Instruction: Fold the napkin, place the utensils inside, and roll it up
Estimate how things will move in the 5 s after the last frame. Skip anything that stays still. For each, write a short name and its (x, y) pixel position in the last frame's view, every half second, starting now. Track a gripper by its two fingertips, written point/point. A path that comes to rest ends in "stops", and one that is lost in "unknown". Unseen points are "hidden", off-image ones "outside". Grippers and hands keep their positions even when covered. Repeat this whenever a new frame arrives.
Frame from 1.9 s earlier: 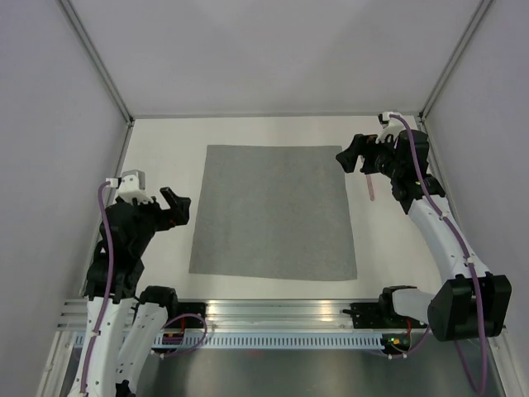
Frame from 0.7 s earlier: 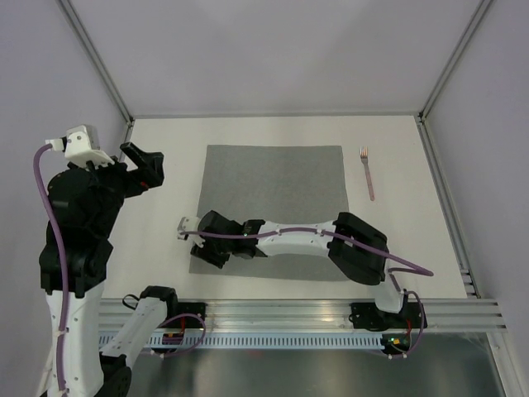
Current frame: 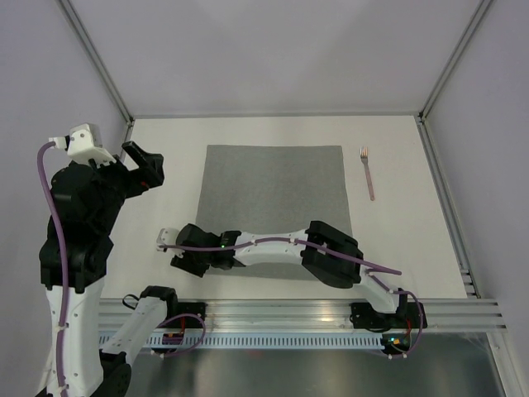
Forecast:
gray cloth napkin: (274, 213) (274, 213) (274, 213) (271, 214) (270, 216) (277, 211) (284, 206) (289, 201) (292, 199) stops
robot's left gripper: (128, 164)/(160, 154) (131, 168)/(163, 158) (132, 170)/(163, 160) (131, 171)/(163, 161) (131, 171)/(163, 161) (139, 165)/(169, 156) (144, 160)/(174, 151) (147, 157)/(177, 148) (150, 156)/(179, 147) (151, 157)/(180, 148) (154, 158)/(183, 149)
robot's right gripper: (190, 268)/(194, 255) (191, 272)/(195, 259) (192, 267)/(193, 264) (186, 266)/(186, 266) (188, 258)/(188, 258) (231, 203)/(231, 203) (272, 170)/(272, 170) (300, 159)/(300, 159) (317, 154)/(317, 154) (321, 145)/(321, 145) (325, 145)/(325, 145)

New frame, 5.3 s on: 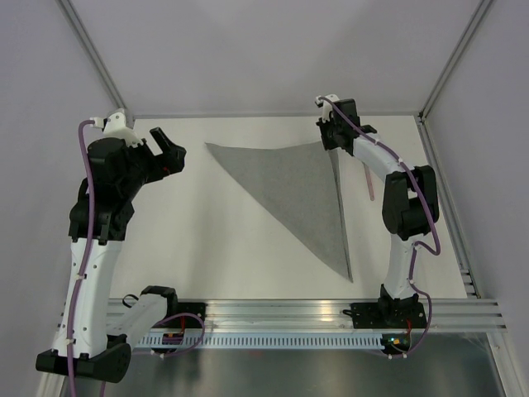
pink-handled fork: (368, 174) (368, 174) (368, 174) (368, 174) (368, 174) (368, 174) (368, 174) (367, 173) (367, 173) (333, 179) (286, 196)
robot's left gripper: (154, 158)/(183, 149) (155, 158)/(184, 149) (158, 159)/(186, 150) (161, 165)/(189, 156) (165, 170)/(192, 162) (171, 186)/(197, 179) (172, 186)/(198, 180) (172, 186)/(198, 180) (172, 186)/(198, 180) (173, 184)/(199, 179) (170, 180)/(197, 174)
robot's right gripper: (326, 141)/(326, 141) (329, 139)/(329, 139) (331, 143)/(331, 143) (333, 149)/(333, 149) (330, 142)/(343, 139) (371, 163)/(382, 162) (368, 169)/(379, 169) (364, 174)/(373, 174) (368, 173)/(368, 173) (331, 167)/(331, 167) (283, 196)/(283, 196)

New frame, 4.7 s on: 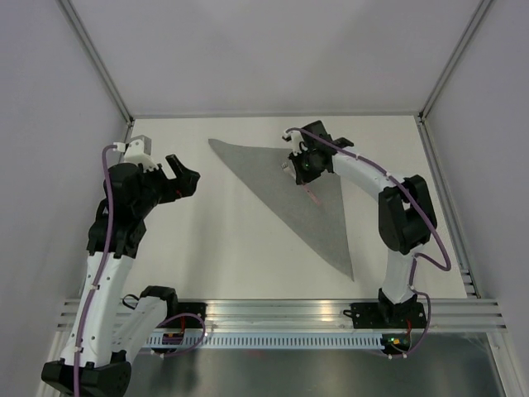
pink-handled fork: (302, 184) (279, 201) (277, 200) stops
robot's left gripper: (171, 179)/(197, 174) (170, 181)/(197, 175) (171, 182)/(197, 176) (171, 182)/(197, 176) (172, 182)/(198, 176) (172, 182)/(198, 176) (173, 182)/(198, 176) (238, 193)/(262, 200) (300, 226)/(315, 251) (326, 262)/(330, 288) (342, 267)/(345, 285)
robot's right gripper: (300, 181)/(300, 181) (277, 201)/(277, 201) (276, 200)/(276, 200) (276, 199)/(276, 199) (275, 199)/(275, 199) (275, 199)/(275, 199) (270, 199)/(277, 193) (334, 149)/(345, 147) (355, 160)/(366, 160) stops

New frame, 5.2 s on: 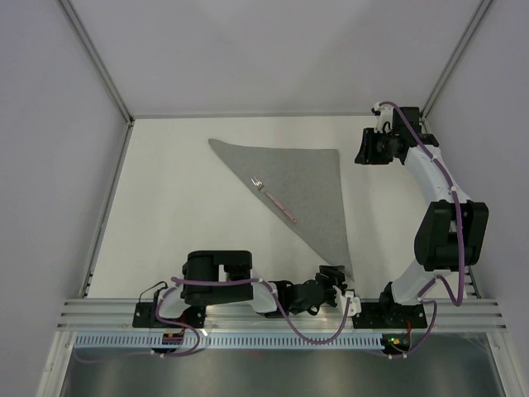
gray cloth napkin: (297, 194) (297, 194) (297, 194) (294, 188) (290, 182) (288, 179) stops
robot's left gripper: (345, 268)/(348, 284) (347, 269)/(348, 278) (347, 270)/(347, 270) (328, 225)/(328, 225) (284, 188)/(284, 188) (264, 178)/(264, 178) (263, 177)/(263, 177) (258, 180)/(259, 180) (244, 174)/(251, 170) (210, 142)/(219, 134) (206, 154)/(215, 146)
robot's right gripper: (356, 160)/(364, 160) (357, 160)/(364, 160) (357, 160)/(364, 160) (357, 161)/(363, 161) (355, 164)/(362, 164) (355, 164)/(361, 164) (355, 164)/(361, 164) (354, 166)/(360, 166) (354, 166)/(360, 166) (350, 168)/(356, 167) (347, 169)/(353, 169)

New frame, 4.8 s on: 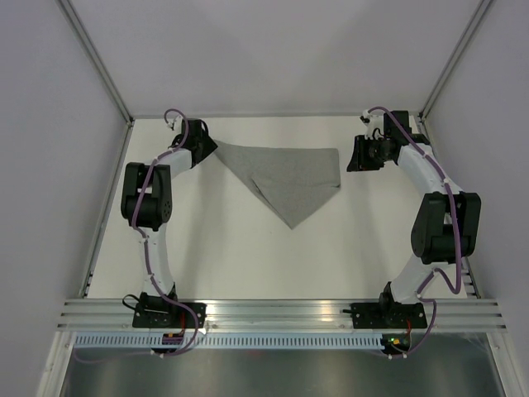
robot's left gripper: (205, 153)/(214, 146) (208, 149)/(216, 142) (215, 149)/(216, 148) (211, 158)/(211, 158) (215, 146)/(215, 146) (267, 160)/(267, 160) (281, 184)/(281, 184) (274, 174)/(274, 174) (271, 159)/(271, 159) (273, 159)/(273, 159) (283, 180)/(283, 180)
robot's right gripper: (348, 169)/(354, 169) (343, 170)/(349, 169) (343, 170)/(349, 169) (339, 171)/(345, 170) (332, 176)/(338, 174) (330, 177)/(335, 176) (330, 177)/(336, 176) (330, 177)/(335, 176) stops

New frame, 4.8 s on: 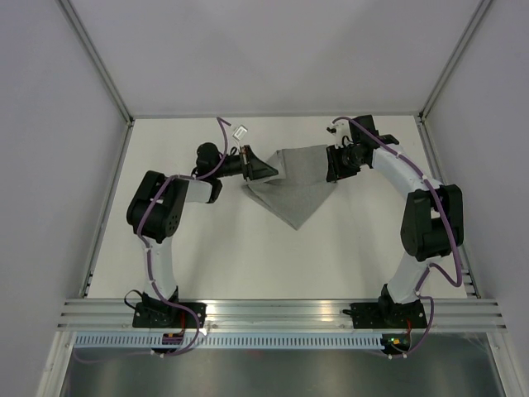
robot's left gripper: (278, 172)/(278, 172) (287, 194)/(287, 194) (290, 204)/(290, 204) (292, 207)/(294, 208) (293, 211)/(296, 212) (296, 213)/(299, 215) (295, 199)/(299, 202) (233, 155)/(241, 153) (215, 157)/(226, 153) (236, 156)/(242, 153) (253, 173)/(258, 171)
robot's right gripper: (327, 179)/(333, 178) (326, 181)/(331, 179) (325, 181)/(330, 179) (323, 182)/(328, 180) (320, 183)/(326, 181) (319, 183)/(325, 181) (317, 184)/(323, 182) (286, 198)/(293, 190) (266, 207)/(276, 193) (318, 196)/(327, 189) (337, 207)/(343, 203)

